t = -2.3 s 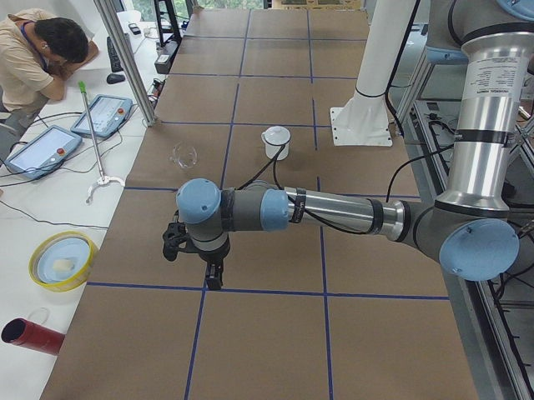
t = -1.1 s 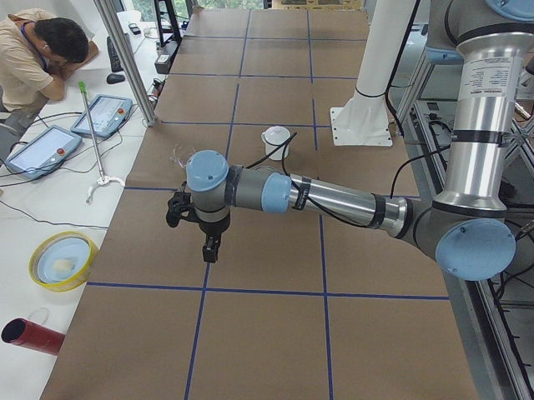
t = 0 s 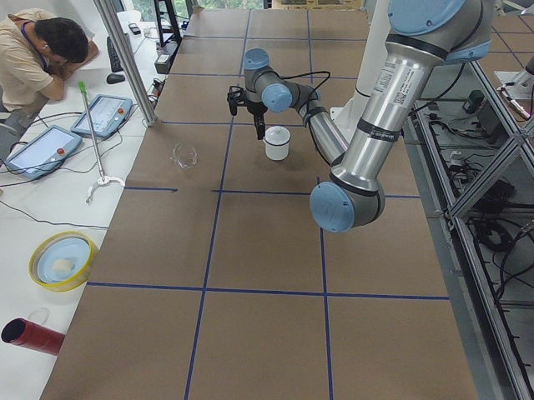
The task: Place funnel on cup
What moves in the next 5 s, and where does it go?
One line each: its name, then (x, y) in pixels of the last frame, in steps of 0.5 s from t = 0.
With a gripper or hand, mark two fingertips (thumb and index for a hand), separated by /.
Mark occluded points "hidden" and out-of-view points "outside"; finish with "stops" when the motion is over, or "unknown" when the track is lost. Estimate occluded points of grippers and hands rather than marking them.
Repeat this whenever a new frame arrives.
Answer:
white round lid: (276, 135) (276, 135) (276, 135) (276, 135) (276, 135) (276, 134) (273, 134) (261, 141) (249, 148) (246, 157) (253, 167)
seated person's hand: (55, 63)/(64, 60) (53, 52)/(62, 47) (50, 41)/(59, 33) (44, 31)/(54, 23) (36, 21)/(48, 13) (38, 20)/(50, 13) (39, 20)/(51, 13) (37, 20)/(48, 12) (34, 19)/(44, 11) (32, 19)/(42, 11) (31, 20)/(39, 10)
robot's left gripper: (260, 140)/(257, 123) (278, 137)/(273, 123) (283, 138)/(279, 126) (283, 135)/(279, 125) (281, 135)/(277, 127) (279, 135)/(277, 129) (275, 127)/(273, 122) (253, 115)/(251, 109) (249, 140)/(247, 134) (243, 158)/(242, 152) (250, 171)/(249, 165)

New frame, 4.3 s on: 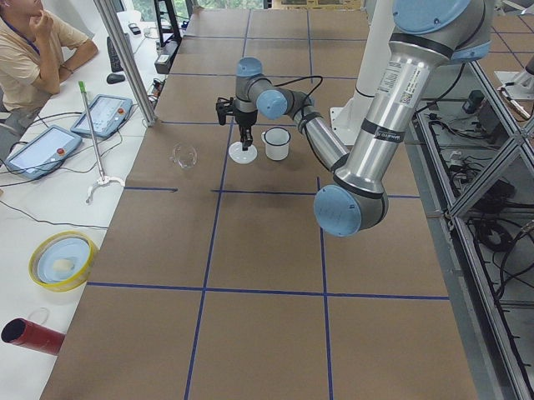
white round lid: (243, 152) (250, 162) (257, 172) (262, 176) stops
seated person's hand: (33, 19)/(43, 11) (31, 20)/(40, 10) (30, 20)/(38, 10) (31, 20)/(40, 11) (33, 20)/(43, 12) (34, 21)/(44, 13) (33, 22)/(43, 15) (32, 23)/(43, 17) (32, 23)/(43, 18) (34, 24)/(43, 19) (24, 26)/(27, 18)
robot's left gripper: (245, 151)/(244, 145) (245, 167)/(243, 161) (258, 174)/(256, 168) (265, 174)/(263, 168) (266, 177)/(264, 170) (267, 175)/(262, 162) (254, 165)/(245, 149) (223, 161)/(210, 144) (197, 153)/(182, 137) (189, 148)/(173, 134) (185, 153)/(169, 139)

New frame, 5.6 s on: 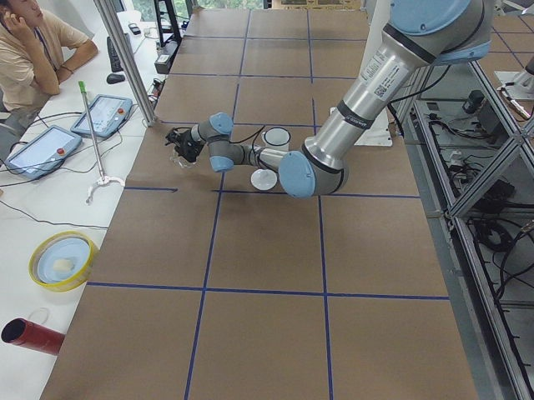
clear glass funnel: (184, 155) (180, 151) (178, 140) (199, 123) (229, 112) (253, 113) (277, 115) (278, 122) (278, 129) (278, 133) (278, 134)
seated person's hand: (10, 29)/(6, 16) (10, 29)/(5, 16) (10, 29)/(5, 16) (10, 29)/(5, 16) (10, 29)/(6, 17) (22, 27)/(23, 17) (33, 26)/(39, 18) (31, 27)/(37, 20) stops
robot's left gripper: (181, 156)/(167, 144) (173, 149)/(172, 148) (170, 132)/(169, 131) (186, 110)/(186, 110) (220, 104)/(219, 104) (256, 108)/(256, 108) (266, 110)/(266, 109) (271, 119)/(270, 118) (272, 124)/(271, 123) stops

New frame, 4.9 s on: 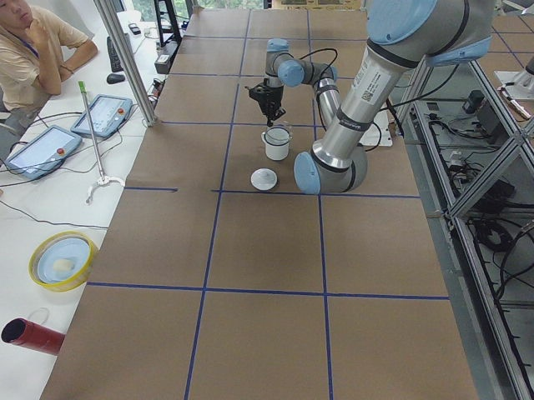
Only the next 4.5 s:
robot's left gripper: (271, 127)/(270, 127) (270, 128)/(270, 127) (270, 128)/(269, 127) (274, 128)/(265, 121) (259, 125)/(249, 113) (228, 144)/(226, 127) (200, 197)/(206, 174) (194, 227)/(201, 200) (202, 229)/(209, 201) (202, 235)/(209, 207)

